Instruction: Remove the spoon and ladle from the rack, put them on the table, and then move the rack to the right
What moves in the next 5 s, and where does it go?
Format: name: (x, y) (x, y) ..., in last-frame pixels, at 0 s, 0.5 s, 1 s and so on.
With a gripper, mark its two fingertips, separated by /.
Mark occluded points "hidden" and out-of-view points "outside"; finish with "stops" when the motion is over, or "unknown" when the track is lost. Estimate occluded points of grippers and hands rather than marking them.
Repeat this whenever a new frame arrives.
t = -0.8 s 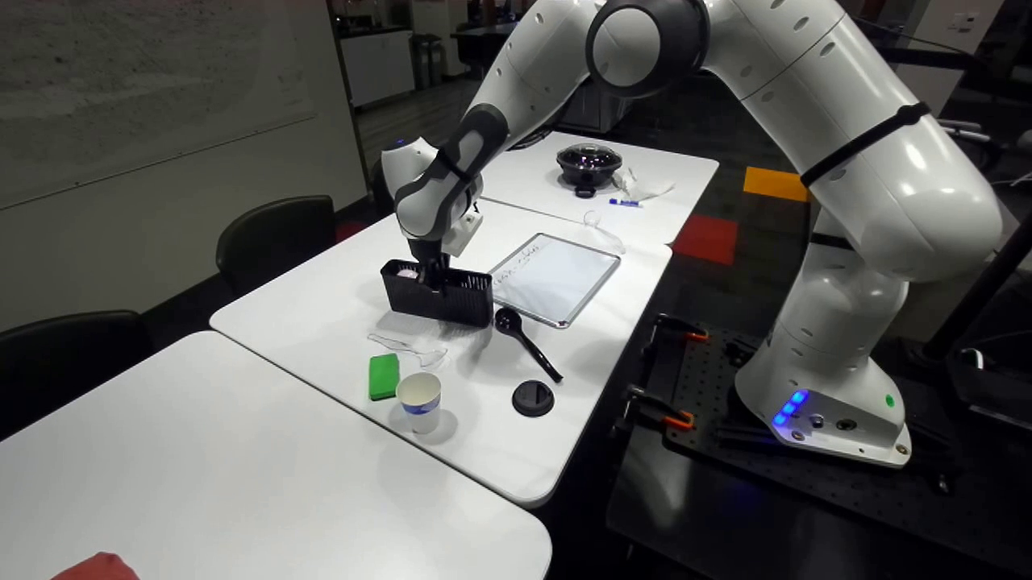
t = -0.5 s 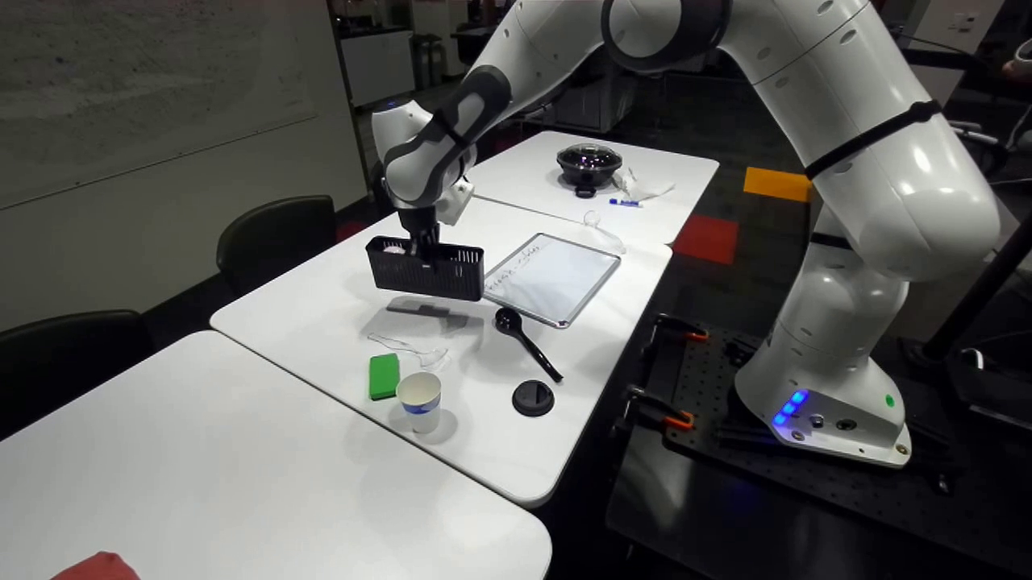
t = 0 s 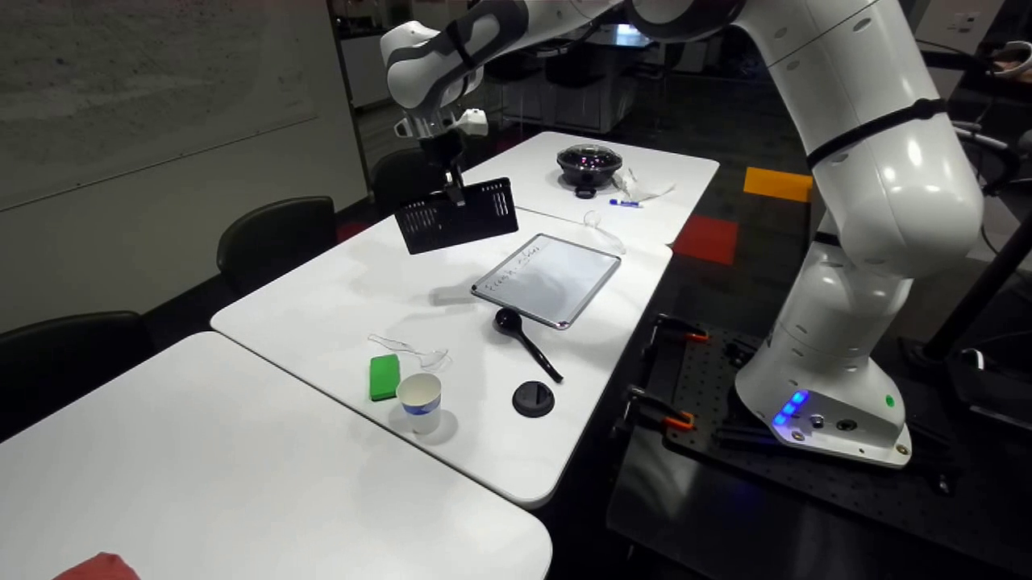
black plastic utensil rack: (456, 216) (478, 199) (476, 201) (488, 180) (499, 166) (503, 175) (502, 185) (500, 193) (504, 199) (509, 208) (513, 214)
gripper: (464, 214)/(464, 215) (487, 194)/(487, 195) (484, 198)/(484, 199) (493, 172)/(493, 172) (515, 161)/(516, 162) (515, 171)/(516, 172) (515, 183)/(515, 184) (511, 193)/(511, 193) (515, 198)/(516, 198) (521, 206)/(521, 207) (524, 213)/(525, 213)

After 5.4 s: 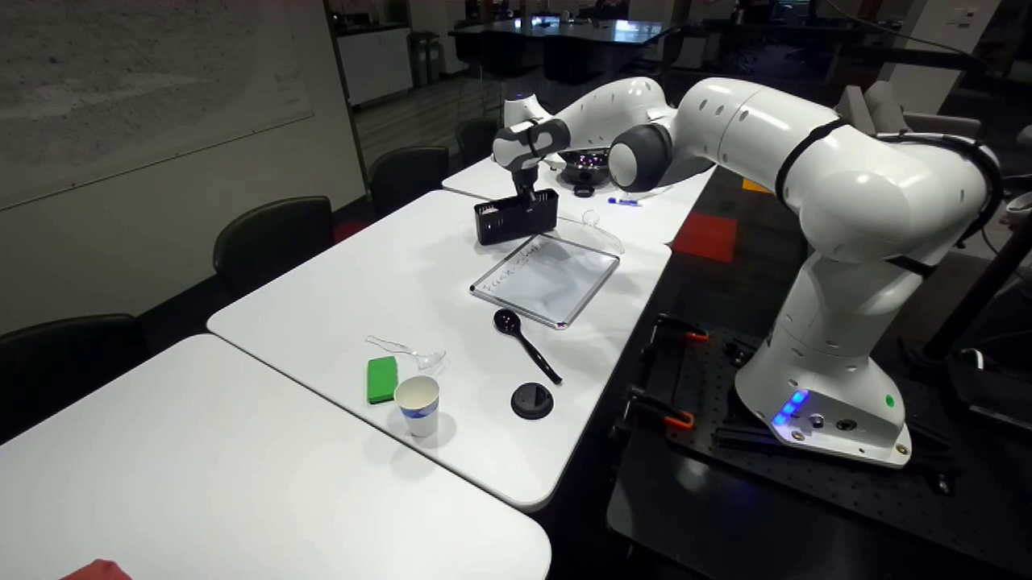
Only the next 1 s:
gripper: (528, 215)/(528, 216) (527, 212)/(530, 217) (517, 187)/(527, 200)

